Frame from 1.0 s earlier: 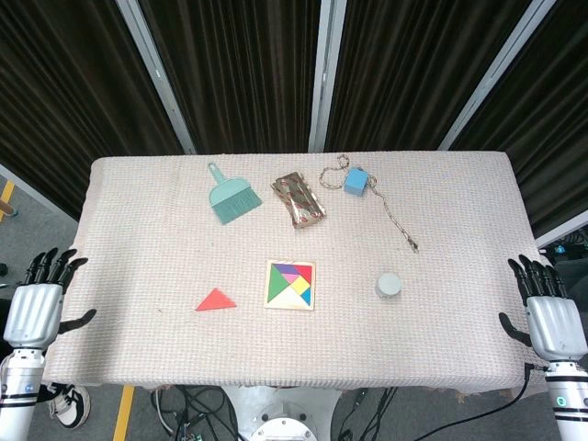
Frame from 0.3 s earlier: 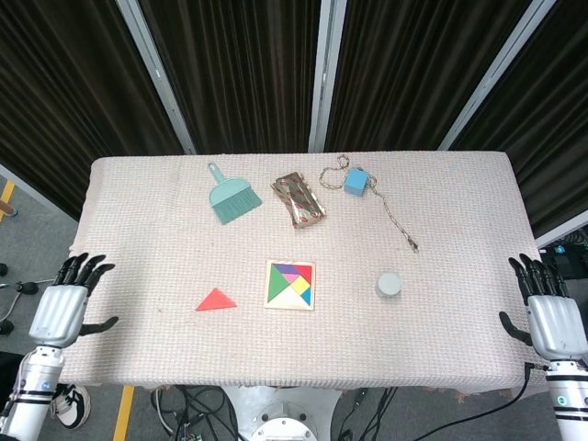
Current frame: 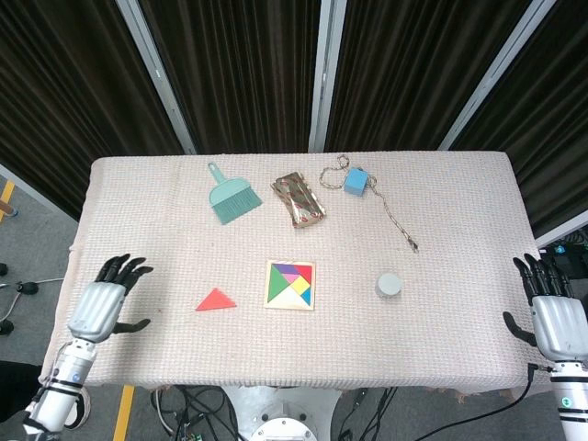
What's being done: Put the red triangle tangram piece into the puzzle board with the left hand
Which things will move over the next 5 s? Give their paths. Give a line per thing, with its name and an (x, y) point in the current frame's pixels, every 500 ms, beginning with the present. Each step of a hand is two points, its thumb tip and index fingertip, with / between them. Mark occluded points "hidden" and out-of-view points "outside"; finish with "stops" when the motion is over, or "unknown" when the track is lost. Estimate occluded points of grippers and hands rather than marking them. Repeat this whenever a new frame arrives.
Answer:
red triangle tangram piece: (216, 300) (216, 300) (216, 300) (216, 300) (216, 300) (216, 300) (217, 300) (225, 299) (254, 296) (270, 294) (277, 296)
left robot hand: (149, 321)/(152, 268) (191, 322)/(196, 272) (210, 323)/(213, 277) (211, 315)/(213, 278) (214, 312)/(216, 279) (214, 311)/(216, 283) (216, 310)/(217, 286) (224, 308)/(226, 284) (253, 306)/(256, 282) (268, 304)/(272, 280) (275, 305)/(278, 282)
right robot hand: (505, 313)/(514, 258) (513, 312)/(524, 258) (515, 311)/(526, 256) (516, 312)/(527, 257) (516, 312)/(527, 258) (516, 313)/(528, 259) (516, 313)/(528, 259) (517, 312)/(528, 259) (519, 312)/(530, 258) stops

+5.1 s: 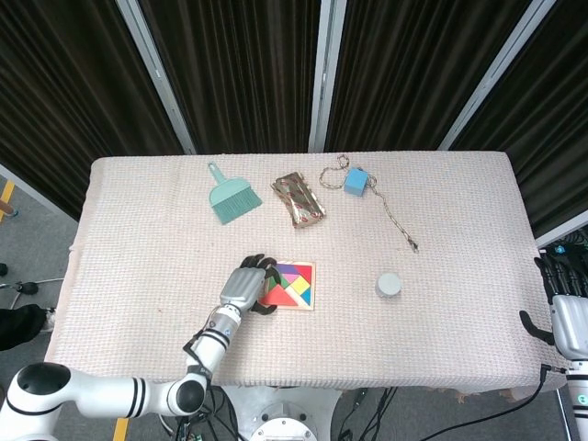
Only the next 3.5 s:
left robot hand: (276, 306)/(279, 282) (270, 303)/(275, 274) (260, 301)/(262, 274) (248, 299)/(245, 282) (257, 299)/(255, 282) (265, 300)/(264, 283) (269, 300)/(269, 284) (221, 278)/(225, 242)

